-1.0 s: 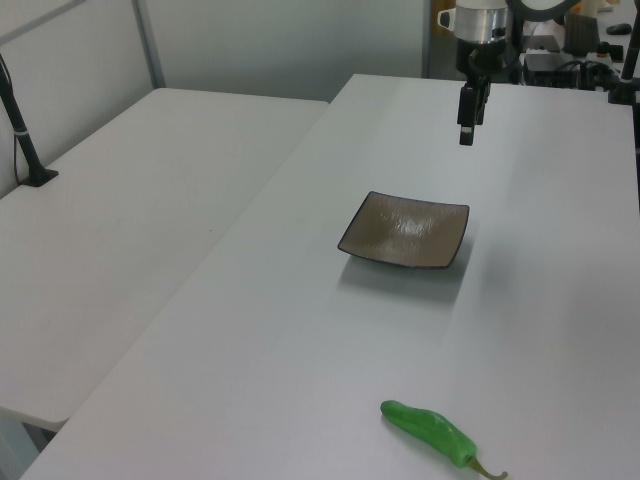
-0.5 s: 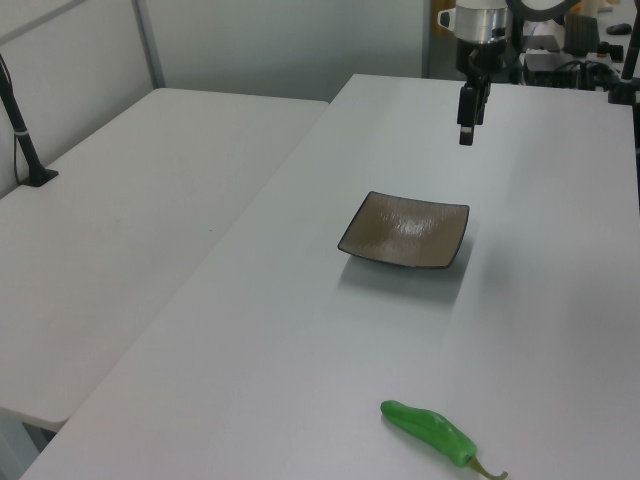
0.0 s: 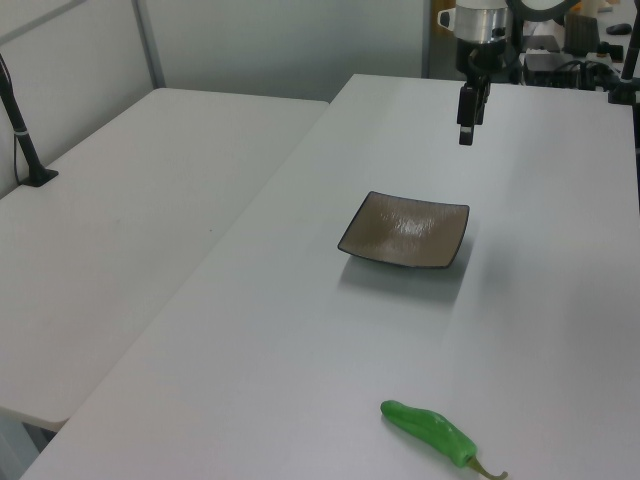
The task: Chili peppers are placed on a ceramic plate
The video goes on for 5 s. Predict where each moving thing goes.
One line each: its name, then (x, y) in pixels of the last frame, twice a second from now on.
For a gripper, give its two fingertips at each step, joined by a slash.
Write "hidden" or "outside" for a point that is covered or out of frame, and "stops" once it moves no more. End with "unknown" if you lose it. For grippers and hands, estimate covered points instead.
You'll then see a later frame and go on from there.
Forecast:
green chili pepper: (436, 433) (436, 433) (436, 433) (436, 433) (436, 433) (436, 433) (436, 433) (436, 433) (437, 433) (431, 424) (431, 369)
gripper: (477, 126)/(467, 145) (477, 127)/(466, 146) (474, 144)/(458, 162) (462, 156)/(440, 171) (447, 202)/(420, 216) (443, 285)/(418, 305) (446, 349)/(422, 376) (452, 397)/(429, 429) (456, 427)/(436, 459) (441, 435)/(434, 450) (446, 376)/(441, 391)

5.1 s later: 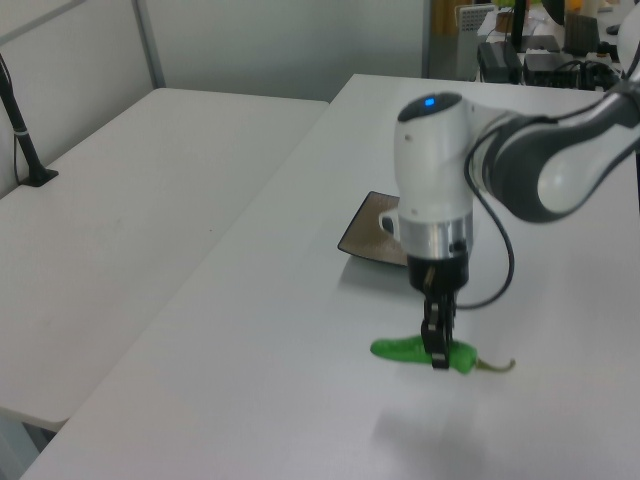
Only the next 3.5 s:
green chili pepper: (432, 353) (402, 279) (391, 225) (393, 219) (397, 232) stops
gripper: (445, 355)/(441, 370) (412, 281)/(410, 294) (400, 224)/(398, 236) (403, 203)/(400, 216) (405, 187)/(399, 217) (407, 163)/(397, 191) (426, 137)/(409, 160) (464, 127)/(446, 148)

